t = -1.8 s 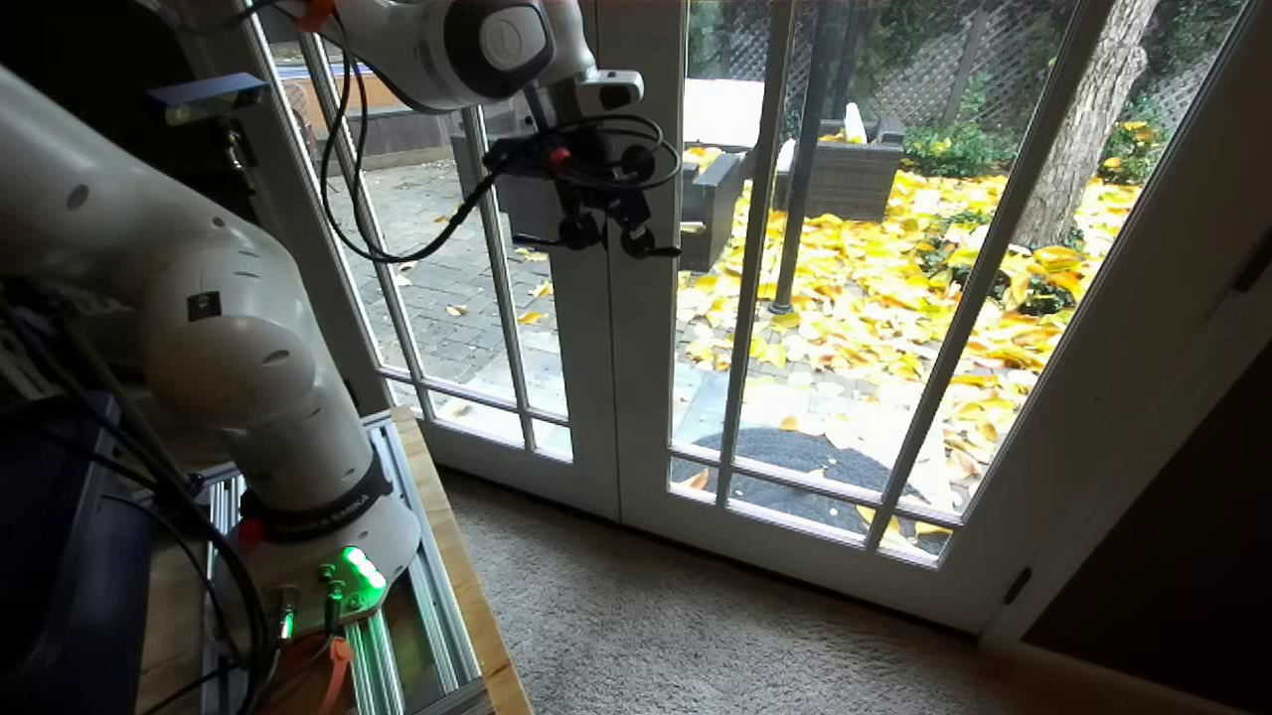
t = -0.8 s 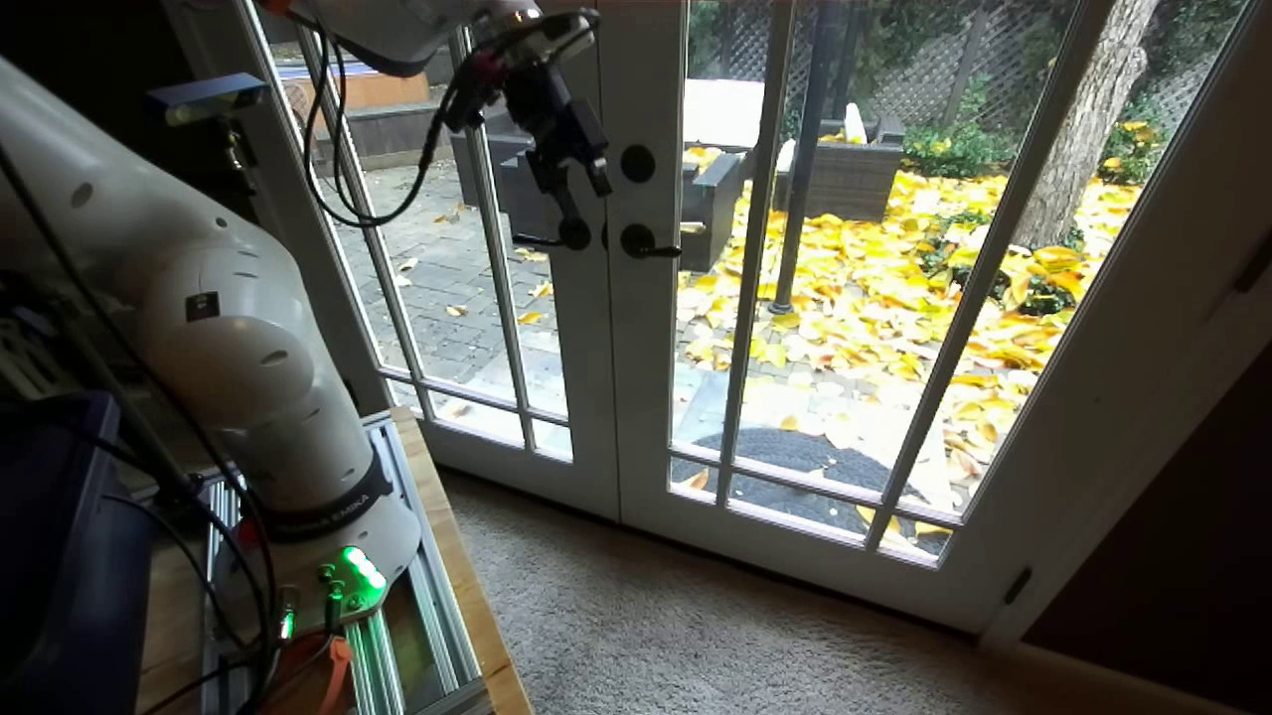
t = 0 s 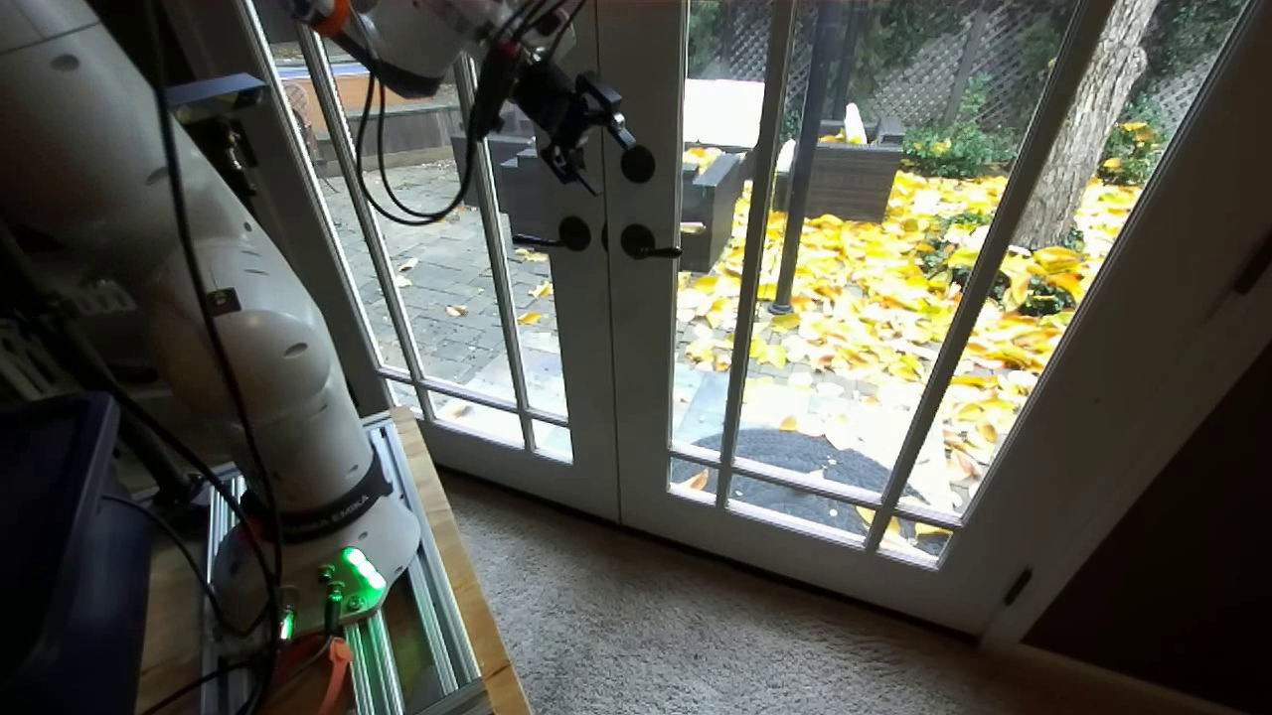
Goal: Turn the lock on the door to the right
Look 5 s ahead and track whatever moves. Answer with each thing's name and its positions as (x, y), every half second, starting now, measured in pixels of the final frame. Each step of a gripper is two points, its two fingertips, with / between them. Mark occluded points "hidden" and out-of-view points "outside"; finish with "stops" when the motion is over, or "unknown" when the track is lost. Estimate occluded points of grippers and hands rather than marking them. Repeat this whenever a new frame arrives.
gripper: (631, 143)/(604, 187) (641, 143)/(617, 185) (638, 147)/(612, 187) (632, 147)/(607, 188) (633, 137)/(611, 178) (636, 156)/(624, 182) (636, 157)/(627, 178) (632, 164)/(630, 170) stops

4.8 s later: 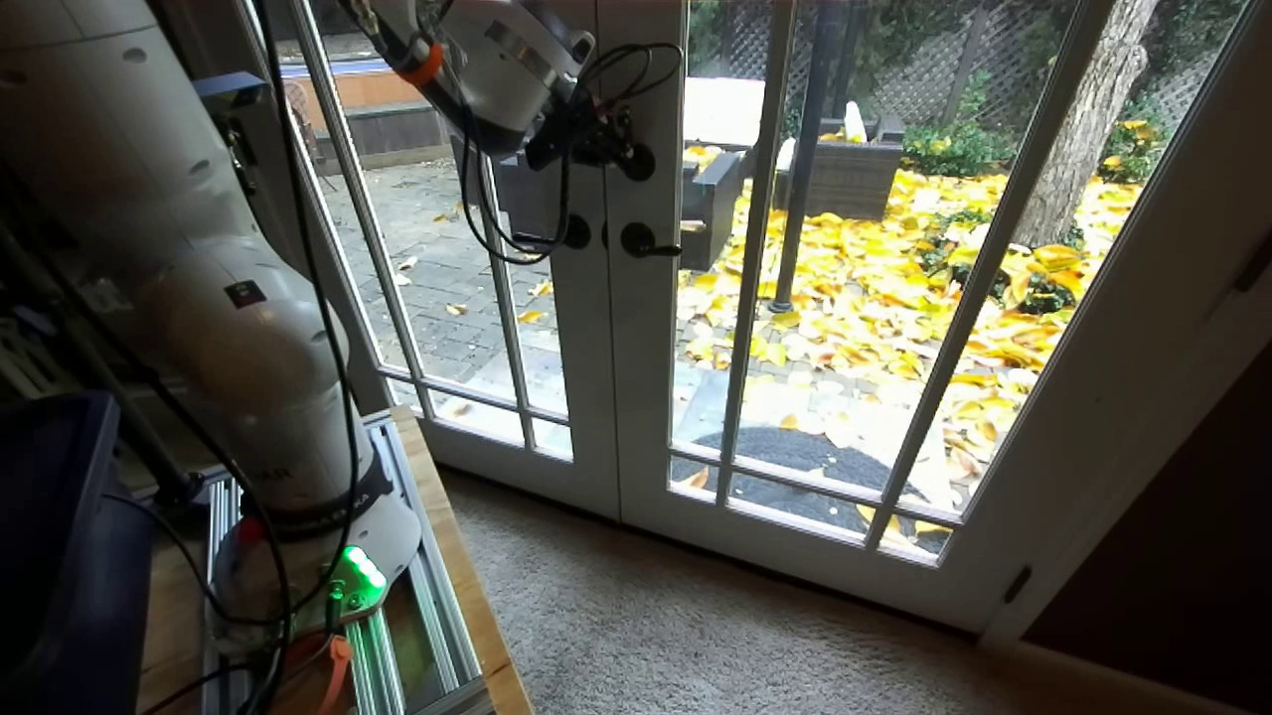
gripper: (634, 165)/(629, 168) (635, 166)/(630, 167) (635, 166)/(630, 165) (622, 134)/(617, 131) (619, 143)/(612, 138) (598, 185)/(567, 176) (628, 171)/(579, 177) (650, 161)/(608, 173) (648, 167)/(622, 173) (643, 169)/(624, 172) (636, 170)/(631, 171)

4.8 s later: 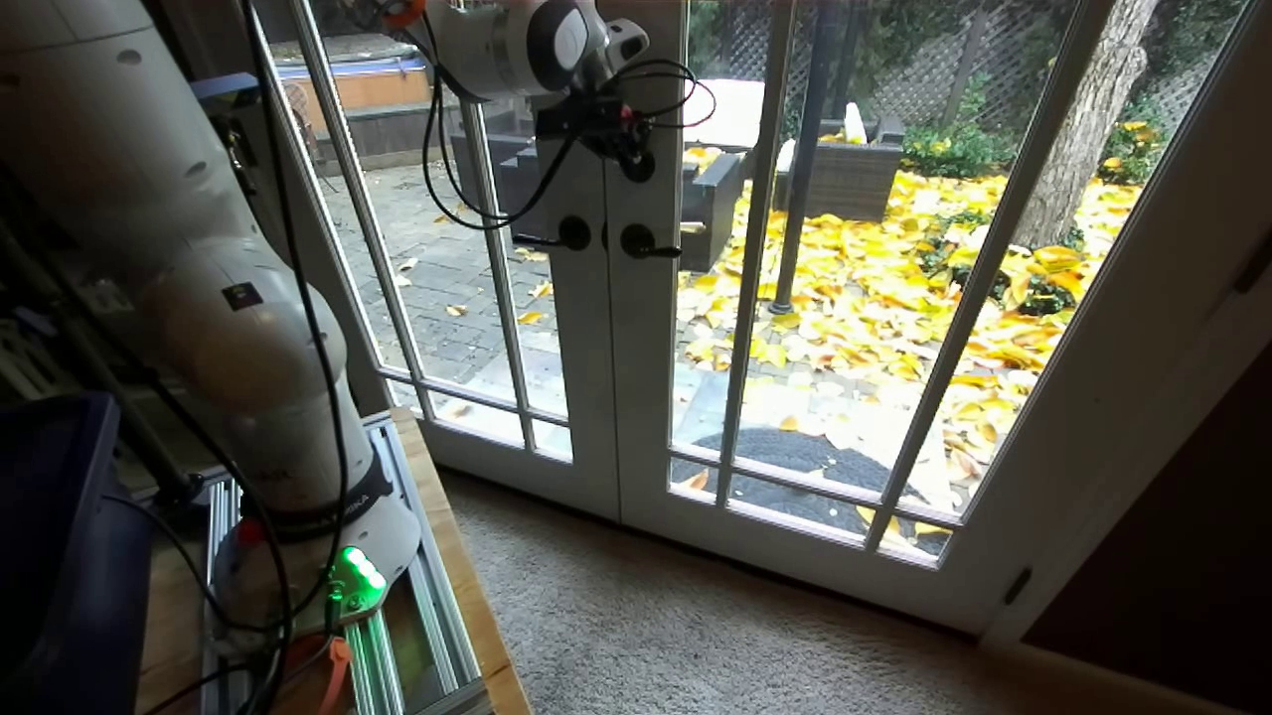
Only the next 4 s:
gripper: (639, 170)/(629, 171) (636, 171)/(631, 171) (635, 171)/(630, 170) (635, 171)/(631, 169) (634, 173)/(631, 169) (633, 173)/(630, 169) (650, 124)/(647, 119) (636, 158)/(619, 139) (608, 168)/(572, 145)

